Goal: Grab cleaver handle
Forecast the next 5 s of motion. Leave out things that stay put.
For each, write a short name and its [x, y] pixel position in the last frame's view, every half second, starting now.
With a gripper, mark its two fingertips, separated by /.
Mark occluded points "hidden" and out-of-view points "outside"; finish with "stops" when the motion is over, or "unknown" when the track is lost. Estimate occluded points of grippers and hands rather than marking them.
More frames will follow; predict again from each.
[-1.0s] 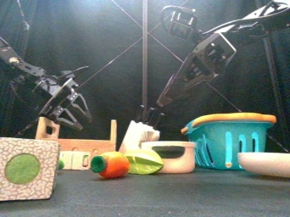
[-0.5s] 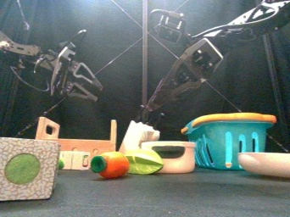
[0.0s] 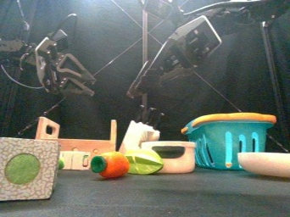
left gripper: [93, 94]/[95, 81] [86, 87]/[84, 73] [83, 86]/[80, 72] [80, 87]/[77, 72] [82, 86]/[79, 70] [86, 83]/[85, 68] [91, 83]/[92, 69] [87, 86]/[88, 73] [85, 88]/[85, 75] stops
right gripper: [131, 98]/[128, 94] [118, 114]/[113, 110] [116, 119]/[111, 114] [121, 115]/[115, 108] [136, 93]/[128, 83] [149, 83]/[139, 74] [147, 101]/[137, 93] [144, 115]/[137, 106] [142, 116]/[136, 107] [141, 111]/[133, 103] [141, 110]/[132, 103]

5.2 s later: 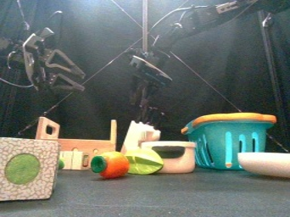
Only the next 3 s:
right gripper: [141, 111]/[133, 104] [141, 112]/[133, 105] [142, 109]/[134, 103] [143, 106]/[134, 101] [144, 105]/[134, 100] [145, 112]/[136, 106] [144, 117]/[137, 111]

